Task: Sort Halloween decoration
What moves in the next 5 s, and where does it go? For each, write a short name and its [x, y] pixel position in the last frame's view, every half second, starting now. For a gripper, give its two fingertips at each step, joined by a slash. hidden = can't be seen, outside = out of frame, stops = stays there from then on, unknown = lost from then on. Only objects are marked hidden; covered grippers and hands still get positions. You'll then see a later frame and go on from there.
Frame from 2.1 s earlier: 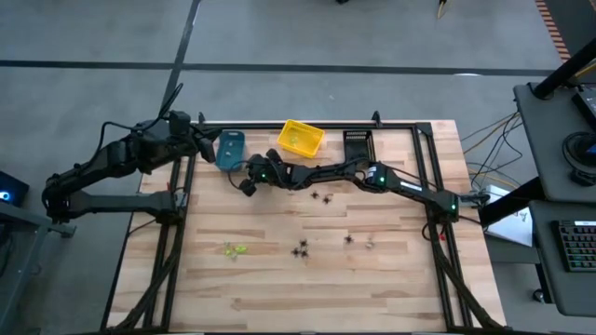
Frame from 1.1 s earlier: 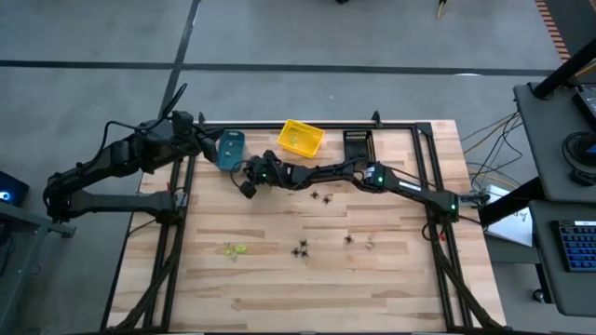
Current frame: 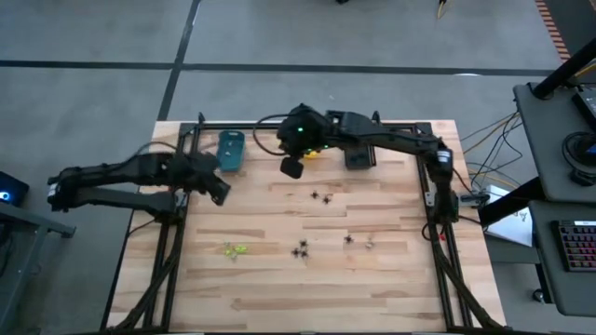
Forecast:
robot's left gripper: [231, 188]/[231, 188] [247, 196]/[247, 196] [233, 179]/[238, 184] [232, 182]/[238, 187] [233, 181]/[239, 185] [231, 178]/[238, 182] [234, 178]/[240, 182] [235, 182]/[239, 184] [240, 186]/[243, 188] [235, 178]/[237, 180] [235, 181]/[238, 184]

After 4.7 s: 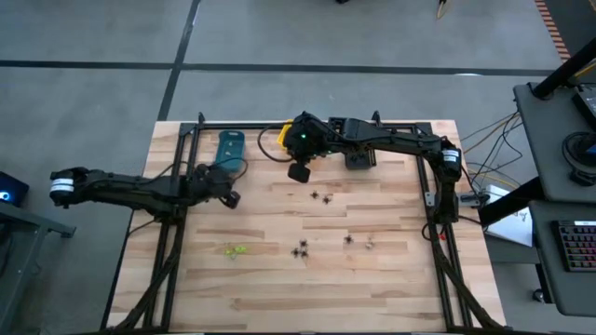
robot's left gripper: [232, 179]/[234, 181] [233, 181]/[236, 184] [234, 179]/[241, 183] [229, 174]/[236, 178] [232, 175]/[238, 178] [235, 176]/[239, 179] [238, 179]/[238, 179] [249, 180]/[249, 180] [231, 157]/[231, 157] [227, 145]/[228, 145] [226, 144]/[232, 147]
robot's right gripper: [288, 152]/[288, 152] [285, 151]/[285, 151] [287, 152]/[287, 152] [288, 155]/[288, 155] [288, 154]/[288, 154] [288, 154]/[288, 154] [288, 154]/[288, 154] [289, 154]/[289, 154] [290, 152]/[290, 152] [297, 152]/[297, 152] [303, 157]/[303, 157]

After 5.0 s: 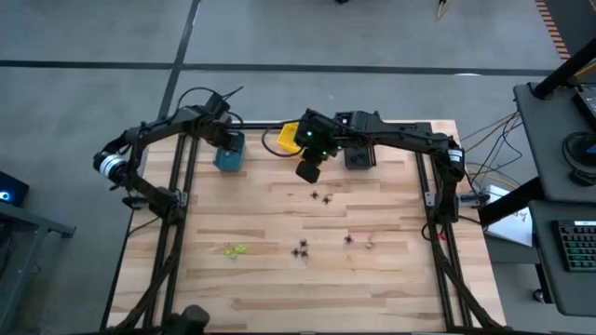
robot's left gripper: [226, 144]/[232, 147] [237, 138]/[242, 141] [253, 153]/[257, 158] [247, 163]/[252, 168] [238, 161]/[243, 165] [239, 159]/[244, 163] [239, 159]/[244, 163] [244, 169]/[249, 174] [272, 180]/[273, 182] [294, 191]/[294, 191] [301, 189]/[301, 189]
robot's right gripper: [303, 157]/[303, 157] [312, 172]/[312, 172] [312, 186]/[312, 186] [311, 198]/[313, 195] [310, 198]/[312, 194] [311, 199]/[311, 198] [304, 194]/[304, 194] [315, 195]/[315, 195] [318, 192]/[318, 192] [319, 196]/[319, 196] [328, 205]/[328, 205]

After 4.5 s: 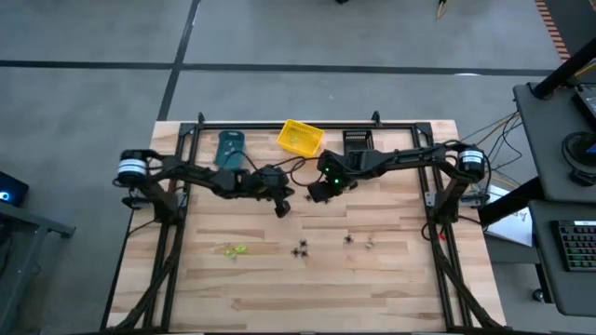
robot's left gripper: [294, 191]/[294, 191] [301, 189]/[301, 189] [301, 186]/[301, 186] [304, 188]/[304, 188] [306, 193]/[306, 193] [306, 197]/[306, 197] [305, 197]/[305, 197] [305, 197]/[305, 197] [305, 197]/[305, 197] [306, 195]/[306, 195] [301, 190]/[301, 190]
robot's right gripper: [319, 196]/[319, 196] [328, 205]/[328, 205] [331, 201]/[331, 201] [318, 197]/[318, 197] [315, 197]/[319, 196] [313, 195]/[320, 193] [311, 194]/[317, 192] [308, 198]/[314, 196] [307, 198]/[310, 197] [308, 197]/[308, 197] [310, 194]/[310, 193]

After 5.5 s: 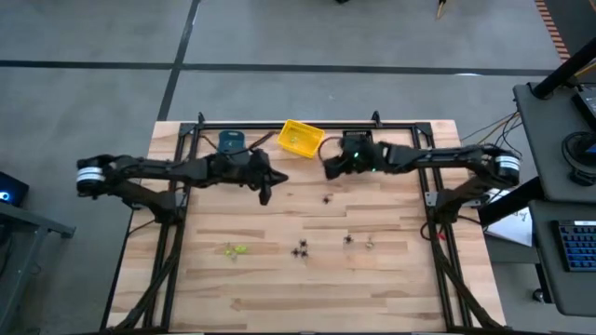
grey toy spider: [227, 245] [227, 245] [227, 245] hidden hidden hidden hidden hidden hidden hidden [223, 168]
robot's left gripper: [287, 177]/[287, 177] [283, 171]/[283, 171] [279, 179]/[279, 179] [244, 229]/[244, 229] [229, 252]/[229, 252] [227, 242]/[228, 242] [223, 237]/[229, 241] [223, 238]/[229, 242] [225, 241]/[227, 242] [230, 237]/[230, 237] [241, 177]/[241, 177]
robot's right gripper: [327, 162]/[327, 162] [360, 145]/[361, 145] [355, 143]/[360, 143] [335, 141]/[339, 140] [334, 151]/[337, 150] [343, 179]/[346, 178] [341, 177]/[343, 175] stops

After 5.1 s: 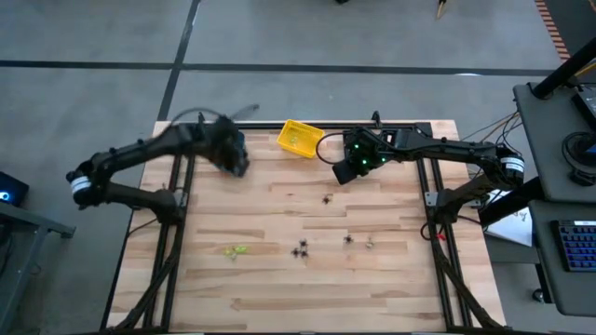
robot's left gripper: [237, 163]/[237, 163] [224, 155]/[224, 155] [222, 154]/[225, 155] [222, 149]/[229, 151] [245, 139]/[250, 144] [271, 153]/[274, 160] [278, 157]/[281, 164] [287, 183]/[289, 190] [315, 217]/[317, 222] [338, 235]/[338, 236] [343, 238]/[343, 238]
robot's right gripper: [340, 175]/[343, 174] [338, 173]/[340, 172] [338, 173]/[340, 172] [338, 174]/[340, 173] [332, 169]/[334, 168] [341, 204]/[343, 203] [360, 236]/[361, 234] [364, 242]/[365, 240] [364, 231]/[366, 230] [359, 239]/[362, 239] [361, 245]/[364, 244]

